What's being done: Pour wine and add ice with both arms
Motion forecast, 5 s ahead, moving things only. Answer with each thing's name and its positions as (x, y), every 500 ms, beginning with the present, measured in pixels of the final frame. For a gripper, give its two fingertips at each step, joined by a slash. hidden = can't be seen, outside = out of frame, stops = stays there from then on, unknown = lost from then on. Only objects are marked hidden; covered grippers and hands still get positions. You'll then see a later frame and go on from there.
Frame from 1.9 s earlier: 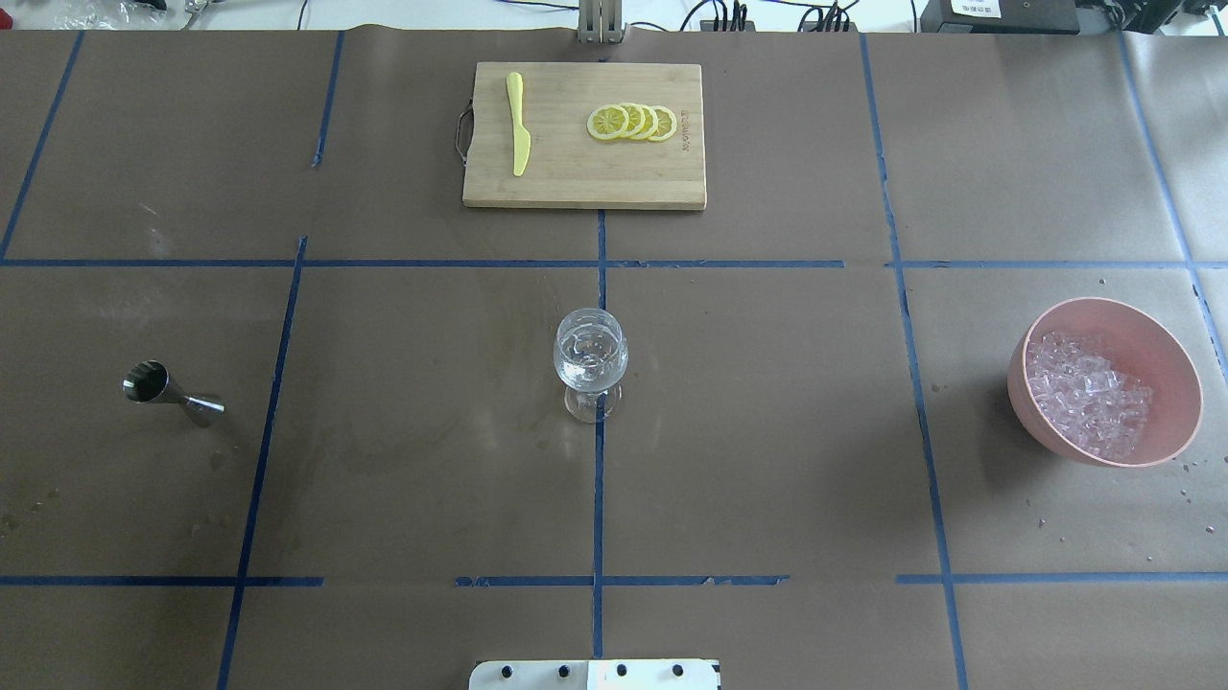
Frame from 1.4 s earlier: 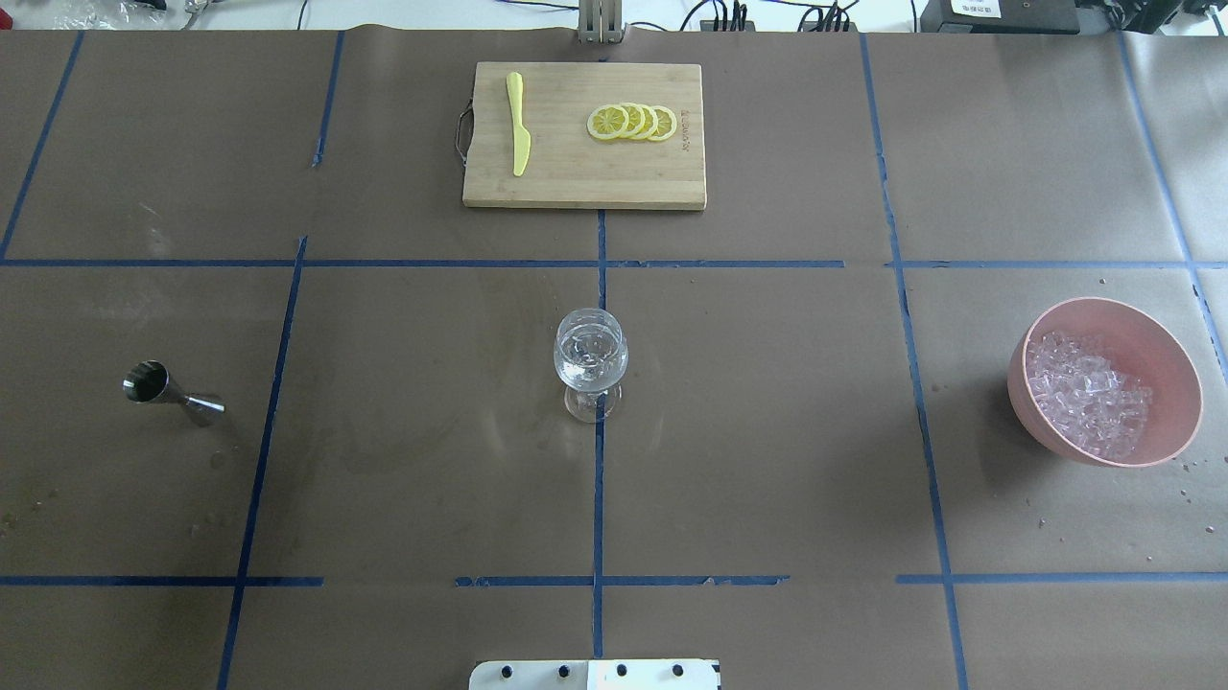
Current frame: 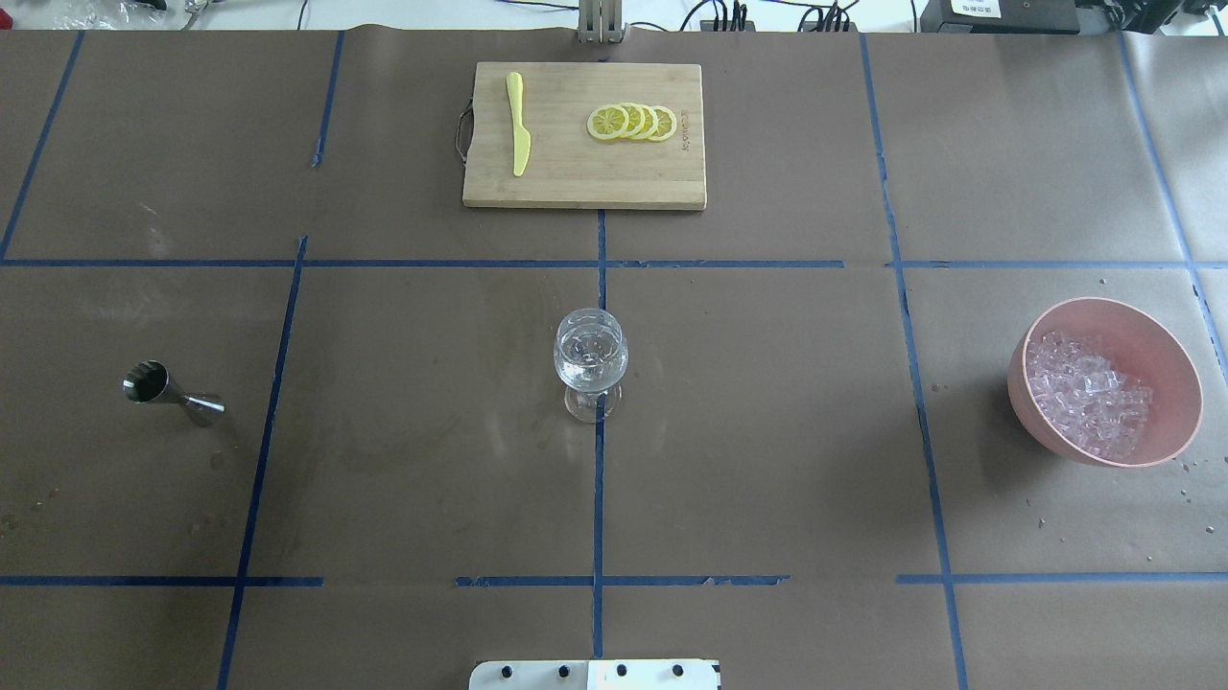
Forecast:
robot's left gripper: outside outside outside outside (22, 301)/(81, 325) (62, 325)/(126, 352) (86, 349)/(156, 373) (106, 375)/(179, 392) (96, 384)/(170, 395) (116, 400)/(189, 412) (140, 403)/(211, 414)

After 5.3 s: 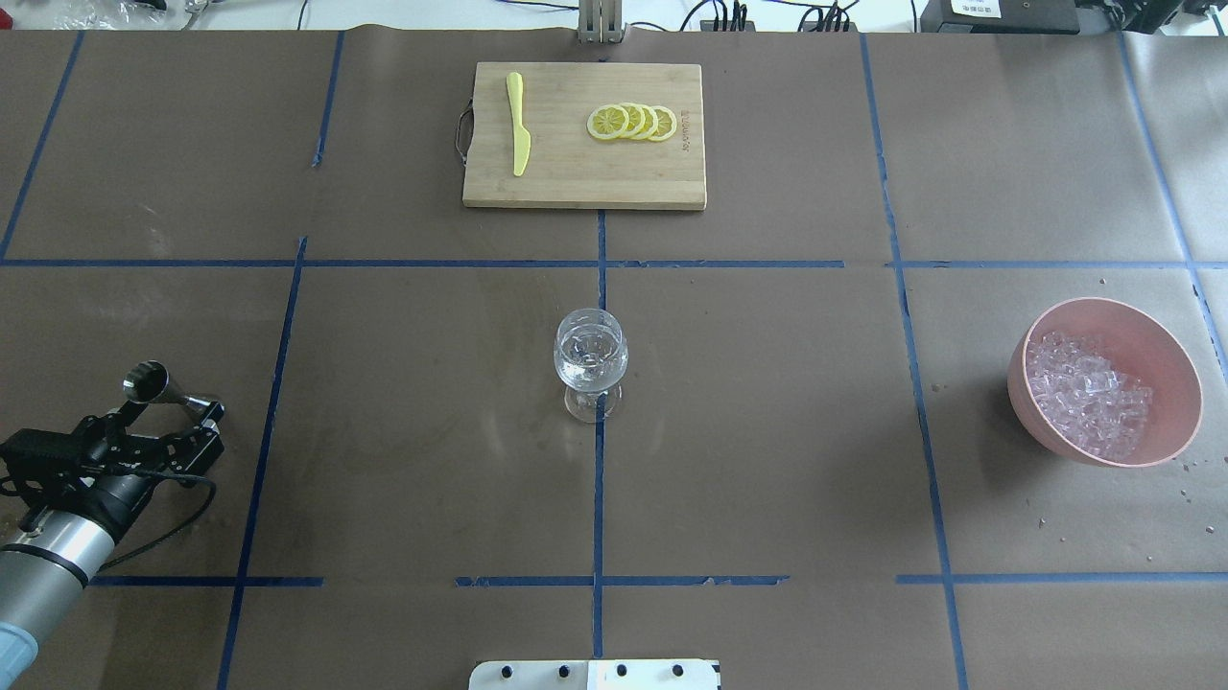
robot's left gripper: (147, 397)/(218, 406) (152, 387)/(219, 394) (156, 380)/(210, 385) (160, 378)/(205, 383) (168, 378)/(202, 381) (171, 379)/(201, 382) (172, 380)/(202, 383) (181, 385)/(204, 388) stops

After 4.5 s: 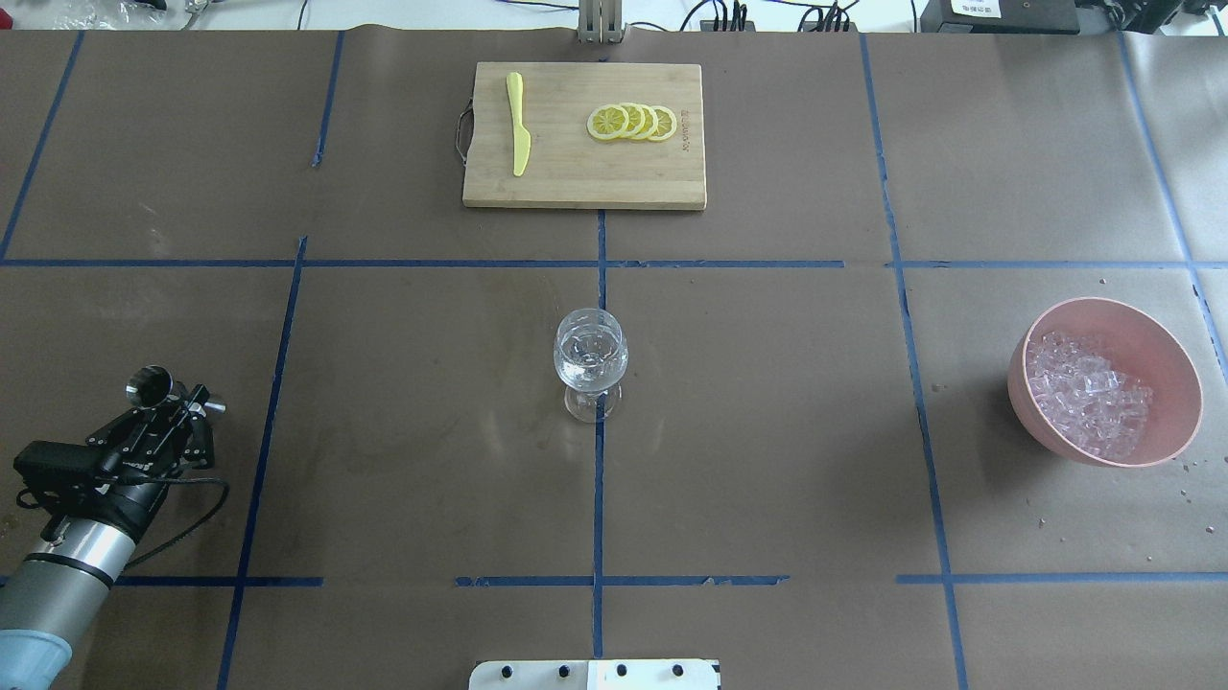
steel jigger: (173, 397) (172, 396) (171, 395) (173, 386) (184, 375) (239, 357) (302, 336) (369, 311) (424, 291) (458, 291) (489, 297)
robot's left gripper: (186, 388)/(204, 390) (187, 387)/(204, 389) (185, 387)/(202, 388) (185, 384)/(202, 386) (193, 364)/(210, 368) (262, 347)/(280, 352) (310, 325)/(329, 330) (384, 299)/(403, 304) (433, 281)/(453, 288) (460, 281)/(480, 289) (481, 288)/(502, 297)

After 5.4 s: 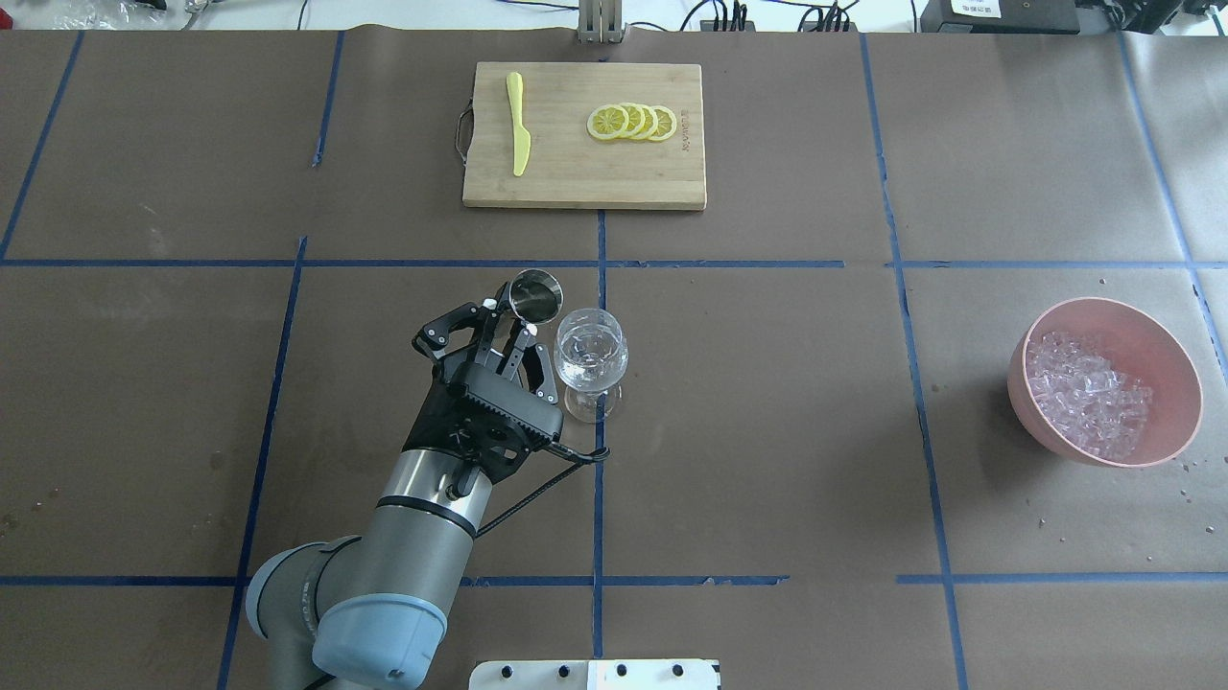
steel jigger: (522, 307) (530, 311) (533, 312) (527, 304) (520, 296) (516, 292) (518, 291) (468, 287) (411, 285) (297, 302) (193, 317)
robot's left gripper: (508, 290)/(527, 301) (517, 301)/(533, 314) (517, 290)/(530, 304) (511, 283)/(522, 297) (509, 273)/(517, 287) (509, 264)/(512, 279) (513, 266)/(514, 280) (492, 253)/(496, 267) (401, 259)/(414, 273) (290, 278)/(307, 290) (178, 291)/(196, 303)

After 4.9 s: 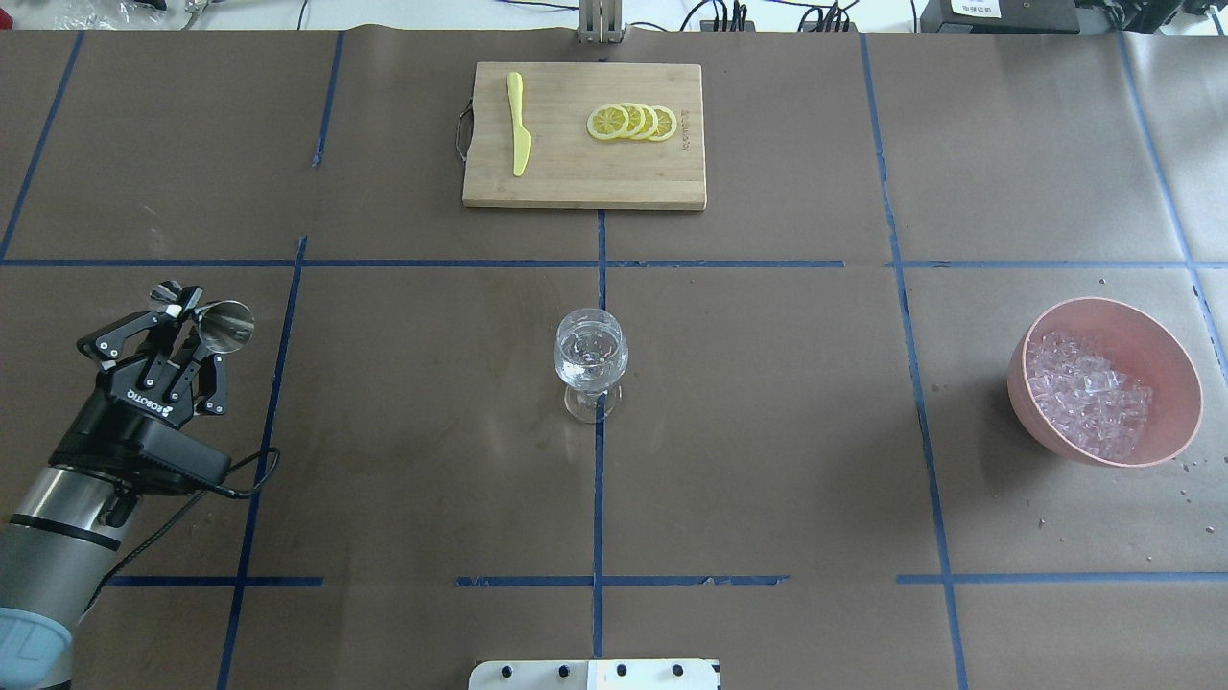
steel jigger: (205, 316) (150, 320) (129, 319) (112, 323) (104, 338) (99, 358) (94, 378) (117, 394) (128, 401) (140, 411) (147, 421)
robot's left gripper: (197, 289)/(215, 302) (147, 294)/(168, 307) (142, 299)/(165, 309) (134, 305)/(155, 313) (105, 328)/(126, 336) (105, 350)/(125, 356) (111, 367)/(129, 373) (132, 383)/(150, 389) (146, 390)/(163, 395) (158, 403)/(174, 408) (169, 417)/(185, 422)

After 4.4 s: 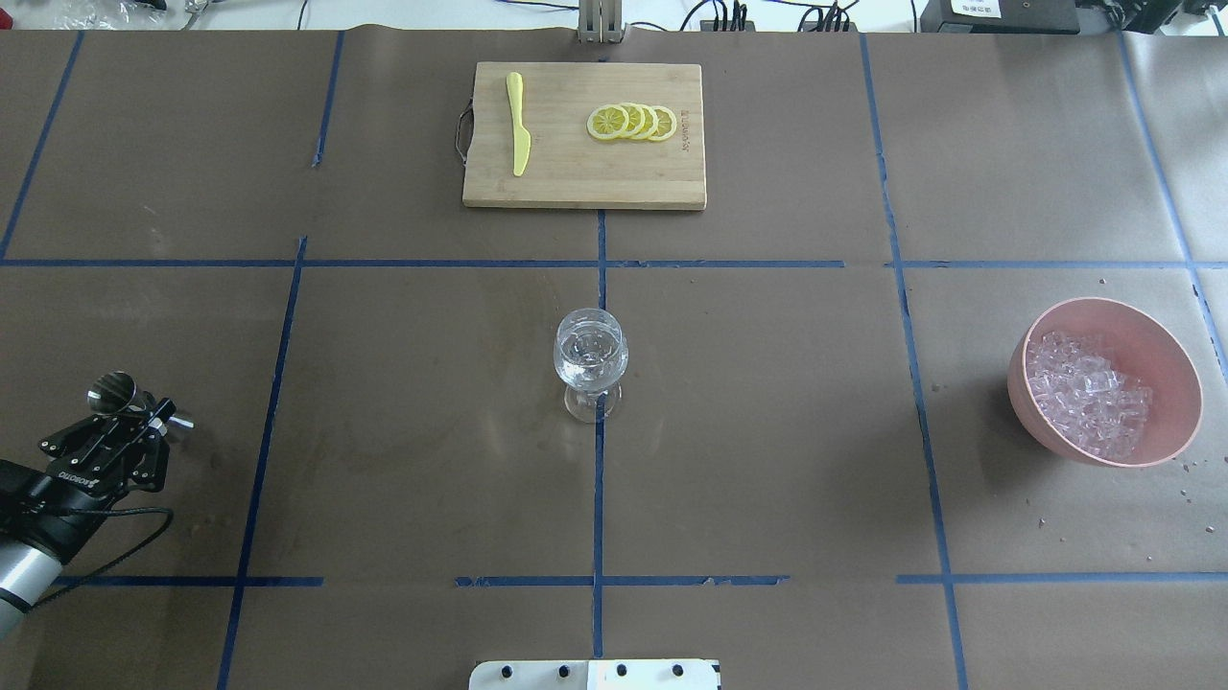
steel jigger: (138, 408) (145, 418) (152, 428) (157, 436) stops
robot's left gripper: (155, 399)/(171, 404) (166, 413)/(182, 419) (174, 423)/(190, 428) (169, 422)/(195, 431) (150, 431)/(212, 455) (124, 453)/(181, 484) (12, 465)/(71, 509) outside/(3, 483) outside outside outside
robot's right gripper: outside outside outside outside outside outside (1202, 280)/outside (1109, 296)/(1177, 294) (1096, 364)/(1165, 361) (1098, 389)/(1167, 379) (1056, 359)/(1125, 347)

